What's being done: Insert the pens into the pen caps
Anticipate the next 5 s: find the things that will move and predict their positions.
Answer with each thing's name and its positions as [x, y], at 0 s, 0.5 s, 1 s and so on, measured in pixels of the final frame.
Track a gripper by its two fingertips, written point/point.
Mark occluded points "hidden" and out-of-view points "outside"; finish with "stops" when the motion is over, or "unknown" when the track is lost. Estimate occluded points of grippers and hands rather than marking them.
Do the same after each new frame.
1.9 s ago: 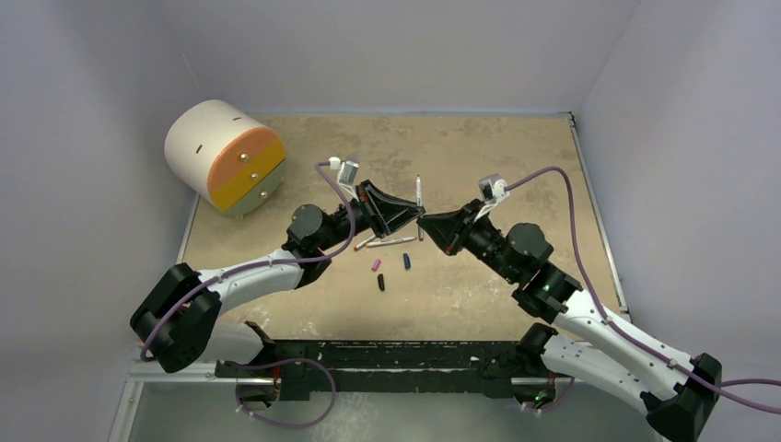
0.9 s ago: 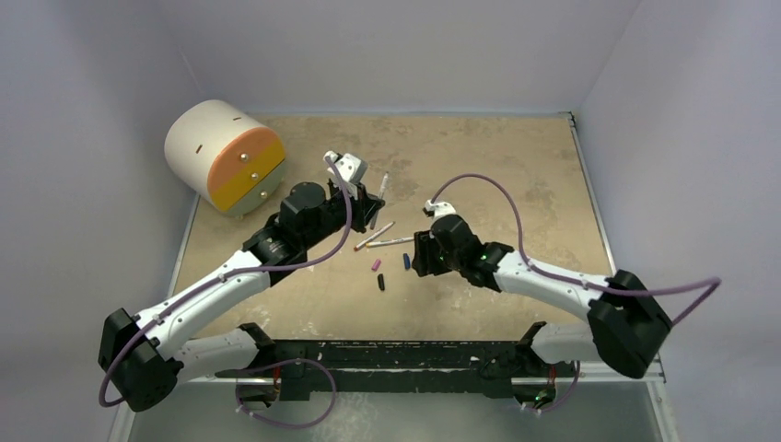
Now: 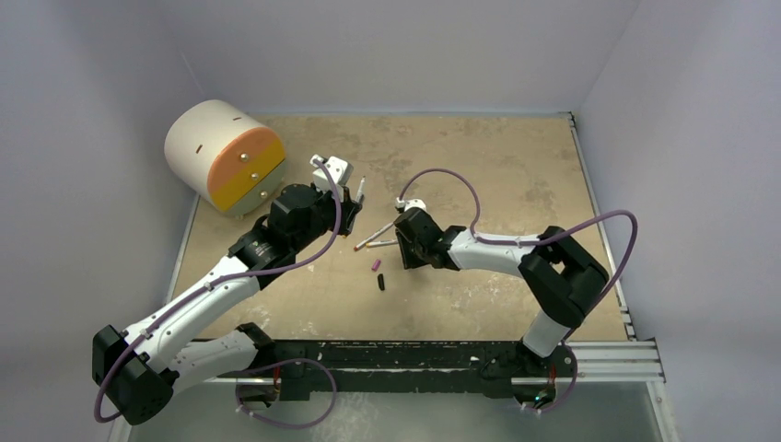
white pen with blue tip: [358, 203] [358, 204] [358, 204] [359, 204] [359, 205] [360, 205] [360, 205] [360, 205] [361, 205] [388, 207] [407, 203]
blue pen cap: hidden hidden hidden [410, 255] [412, 250] [414, 246] hidden hidden hidden [431, 178] [421, 161]
robot's left gripper: [358, 204]/[360, 205] [359, 204]/[361, 205] [359, 204]/[361, 205] [359, 205]/[361, 206] [360, 205]/[361, 206] [360, 206]/[362, 207] [360, 206]/[362, 207] [361, 206]/[362, 207] [362, 206]/[363, 207] [388, 204]/[390, 205] [411, 200]/[412, 201]
robot's right gripper: [404, 259]/[412, 257] [410, 263]/[424, 260] [412, 262]/[424, 259] [418, 255]/[431, 253] [422, 246]/[434, 244] [421, 236]/[433, 234] [408, 245]/[420, 243] [406, 242]/[415, 241] [413, 242]/[415, 241] [426, 191]/[428, 192] [421, 155]/[423, 154]

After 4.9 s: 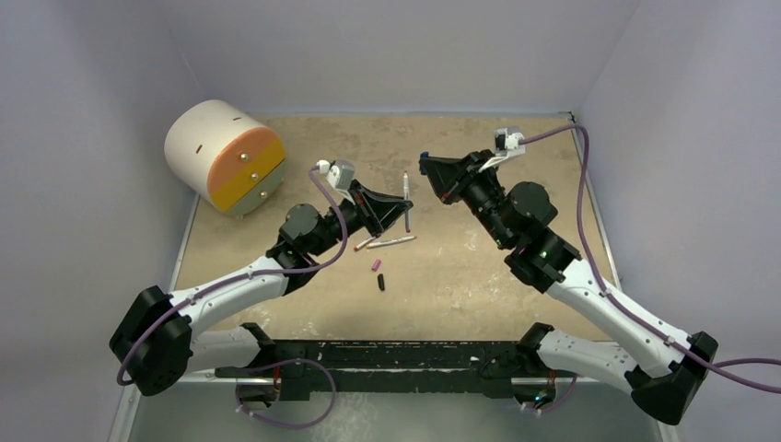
blue pen cap: [423, 161] [409, 159] [409, 154] [408, 156] [406, 158] [408, 160] [408, 156] [405, 156] [408, 161] [410, 167] hidden
robot's right gripper: [424, 157]/[426, 157] [409, 155]/[411, 154] [409, 150]/[411, 149] [408, 147]/[410, 146] [407, 155]/[409, 154] [407, 157]/[409, 156] [408, 153]/[410, 152] [405, 152]/[407, 151] [405, 158]/[407, 158] [408, 166]/[410, 165] [416, 171]/[424, 167]

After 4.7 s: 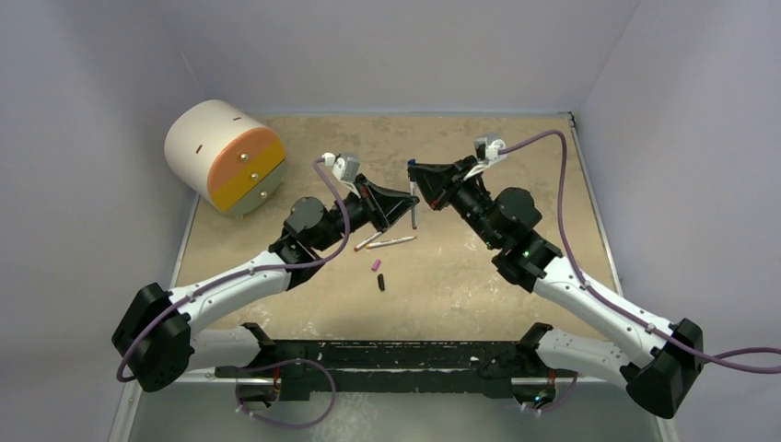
robot's left gripper: [416, 195]/[417, 196] [412, 197]/[413, 198] [410, 202]/[412, 203] [410, 200]/[411, 202] [415, 198]/[416, 200] [423, 201]/[424, 202] [424, 202]/[425, 203] [424, 202]/[425, 204] [426, 209]/[427, 211] [412, 187]/[413, 188] [377, 189]/[379, 189]
robot's right gripper: [411, 166]/[413, 165] [413, 175]/[426, 169] [408, 169]/[412, 167] [409, 171]/[410, 171] [414, 174]/[415, 174] [423, 180]/[423, 180] [424, 184]/[424, 184] [424, 185]/[424, 185] [429, 188]/[430, 188] [418, 214]/[428, 209] [430, 228]/[440, 223]

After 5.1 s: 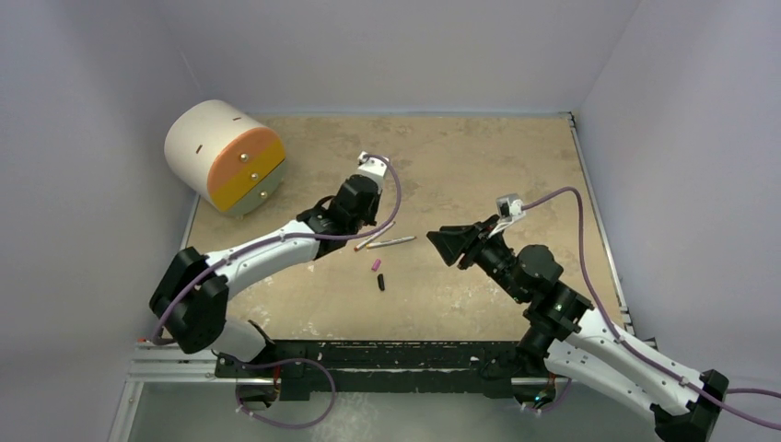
robot's left gripper: [368, 201]/[370, 202] [364, 211]/[365, 212] [362, 217]/[364, 217] [360, 218]/[365, 220] [363, 208]/[369, 211] [394, 227]/[398, 232] [397, 239]/[400, 243] [398, 238]/[400, 240] [397, 240]/[399, 243] [401, 239]/[402, 241] [407, 238]/[408, 239]
robot's right gripper: [429, 232]/[439, 227] [432, 234]/[441, 231] [435, 234]/[444, 231] [434, 235]/[444, 233] [429, 237]/[439, 235] [435, 241]/[447, 240] [454, 244]/[466, 244] [451, 247]/[464, 247] [450, 246]/[463, 246] [450, 246]/[463, 246] [440, 240]/[455, 240]

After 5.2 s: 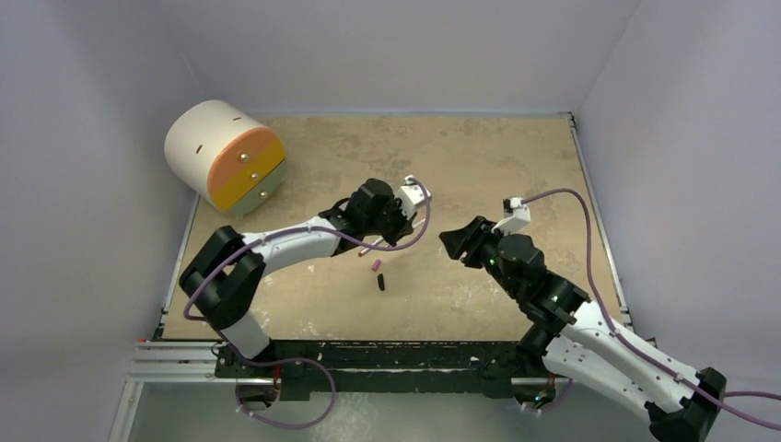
white pen with black tip: [409, 232] [422, 221] [425, 225] [425, 226] [422, 223] [400, 207] [349, 197] [342, 199] [340, 200] [340, 200] [348, 199]
black pen cap: [381, 282] [381, 282] [381, 282] [381, 282] [381, 282] [381, 282] [381, 282] hidden hidden hidden [414, 241]
robot's left gripper: [412, 230]/[413, 231] [428, 217]/[429, 218] [430, 216]/[431, 217] [431, 219]/[434, 224] [432, 227]/[433, 228] [392, 203]/[394, 204] [352, 195]/[354, 196] [346, 199]/[348, 199] stops
robot's right gripper: [442, 233]/[456, 236] [434, 211]/[448, 215] [430, 200]/[441, 202] [432, 202]/[432, 202] [431, 202]/[432, 202] [431, 219]/[443, 219] [385, 273]/[400, 268] [375, 276]/[389, 272] [378, 281]/[388, 277] [383, 282]/[383, 281] [398, 260]/[399, 260]

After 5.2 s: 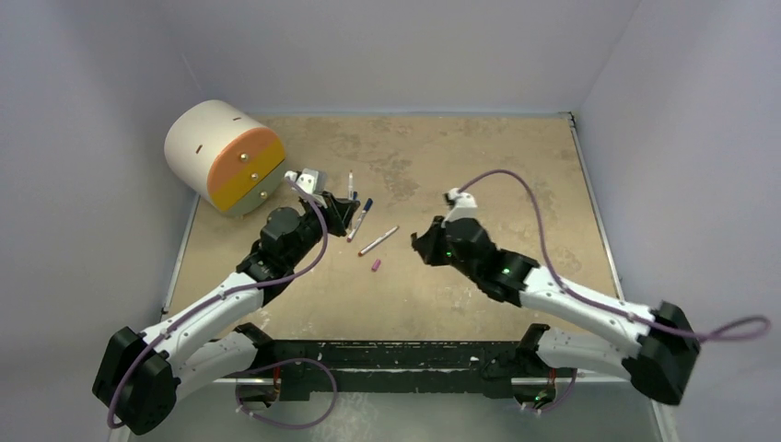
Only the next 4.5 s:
white pen with black tip: [350, 199] [380, 208] [396, 217] [399, 216] [401, 215] stops
black pen cap: [414, 241] [425, 194] [414, 175] stops
robot's left gripper: [356, 201]/[358, 201] [390, 206]/[391, 207] [407, 221]/[408, 222] [412, 222]/[413, 223] stops
robot's right gripper: [415, 241]/[416, 241] [425, 194]/[425, 194] [414, 173]/[414, 172] [408, 172]/[409, 172] [407, 176]/[407, 176] [408, 177]/[408, 177] [414, 172]/[414, 172] stops

